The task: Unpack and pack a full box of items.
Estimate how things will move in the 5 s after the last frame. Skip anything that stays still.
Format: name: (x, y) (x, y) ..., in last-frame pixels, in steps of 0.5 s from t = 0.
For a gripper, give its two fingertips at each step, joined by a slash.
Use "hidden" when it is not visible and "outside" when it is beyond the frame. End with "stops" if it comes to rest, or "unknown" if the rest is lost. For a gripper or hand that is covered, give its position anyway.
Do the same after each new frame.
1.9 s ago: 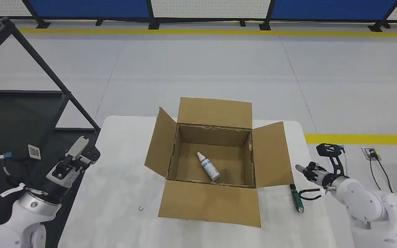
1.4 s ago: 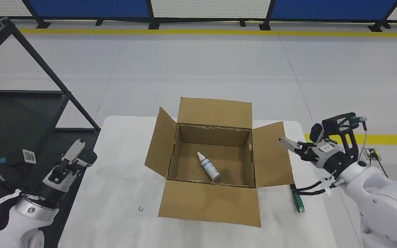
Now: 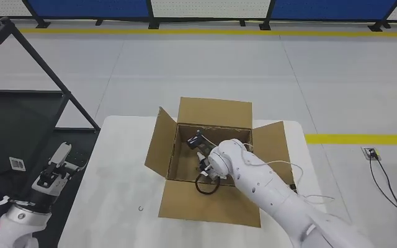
small white bottle: (209, 167) (208, 162) (210, 133) (286, 124) (309, 157) (293, 179) (280, 184) (275, 185) (273, 187) (270, 190) (270, 190)
robot's right gripper: (195, 170)/(219, 151) (203, 161)/(208, 157) (203, 133)/(209, 129) (280, 119)/(289, 119) (305, 152)/(312, 154) (285, 177)/(291, 177) (276, 183)/(282, 183) (271, 184)/(284, 184) (274, 179)/(290, 180) (268, 158)/(282, 161) (267, 156)/(267, 156)

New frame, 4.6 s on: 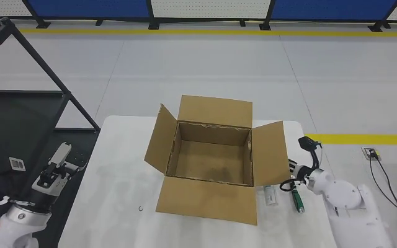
robot's right gripper: (269, 156)/(276, 159) (265, 157)/(266, 157) (253, 148)/(253, 148) (244, 146)/(244, 146) (257, 139)/(258, 139) (300, 154)/(301, 154) (292, 188)/(318, 187) (278, 198)/(308, 188) (258, 204)/(290, 192) (260, 199)/(280, 192) (267, 196)/(276, 193)

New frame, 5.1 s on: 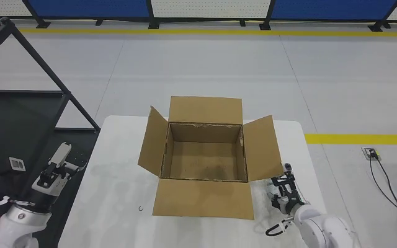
small white bottle: (271, 188) (314, 153) (256, 155) (225, 155) (201, 156) (206, 159) (211, 162) (211, 164) (206, 169) (202, 172) (202, 172)
robot's right gripper: (269, 193)/(278, 191) (304, 161)/(314, 161) (251, 166)/(260, 160) (201, 169)/(208, 160) (199, 156)/(207, 150) (205, 156)/(213, 151) (213, 163)/(220, 157) (205, 171)/(226, 149) (194, 156)/(219, 136) (197, 154)/(229, 137) (245, 157)/(290, 153)

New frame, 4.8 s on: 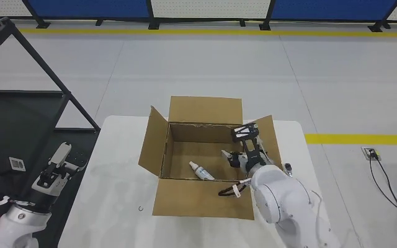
green-handled ratchet wrench: (295, 188) (295, 188) (295, 188) (295, 188) (295, 188) (295, 188) (295, 188) (295, 188) (297, 186) (299, 175) (291, 159)
robot's right gripper: (219, 152)/(258, 142) (279, 170)/(327, 176) (285, 188)/(324, 190) (285, 175)/(300, 177) (281, 176)/(309, 179) (275, 175)/(309, 175) (283, 176)/(302, 176) (285, 177)/(299, 177) (290, 176)/(291, 176) (295, 163)/(296, 163) (298, 140)/(299, 140)

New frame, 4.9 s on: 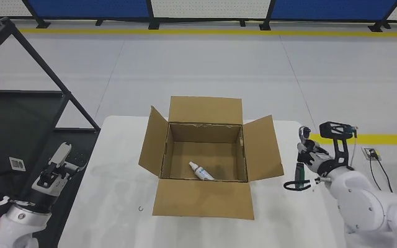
green-handled ratchet wrench: (301, 159) (250, 161) (220, 163) hidden hidden hidden hidden hidden hidden (212, 166) (212, 166)
robot's left gripper: (80, 154)/(66, 144) (80, 154)/(66, 144) (80, 154)/(66, 144) (80, 154)/(66, 144) (80, 154)/(66, 144) (80, 154)/(66, 144) (80, 154)/(66, 144) (80, 154)/(66, 144) (80, 154)/(66, 144) (80, 152)/(68, 141) (113, 143)/(117, 133)
robot's right gripper: (300, 144)/(302, 144) (252, 139)/(253, 139) (200, 136)/(201, 135) (203, 145)/(204, 144) (203, 154)/(204, 153) (198, 162)/(208, 150) (190, 151)/(201, 140) (183, 146)/(196, 136) (192, 158)/(218, 142) (190, 158)/(223, 140) (239, 142)/(257, 135)

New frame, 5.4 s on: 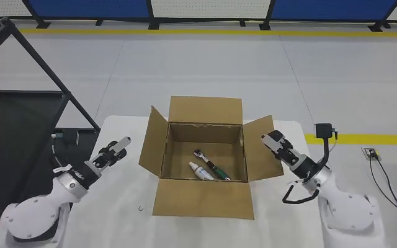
robot's left gripper: (121, 146)/(129, 139) (141, 146)/(155, 136) (163, 148)/(181, 142) (183, 147)/(204, 137) (185, 148)/(206, 138) (187, 150)/(205, 136) (188, 153)/(206, 137) (187, 155)/(205, 139) (187, 151)/(204, 135) (166, 144)/(178, 133) (128, 180)/(123, 184)
robot's right gripper: (263, 137)/(269, 135) (288, 120)/(294, 129) (265, 135)/(272, 141) (241, 145)/(242, 150) (232, 145)/(234, 152) (216, 146)/(223, 153) (210, 154)/(221, 158) (208, 157)/(221, 160) (209, 156)/(220, 158) (229, 146)/(228, 149) (242, 125)/(237, 136)

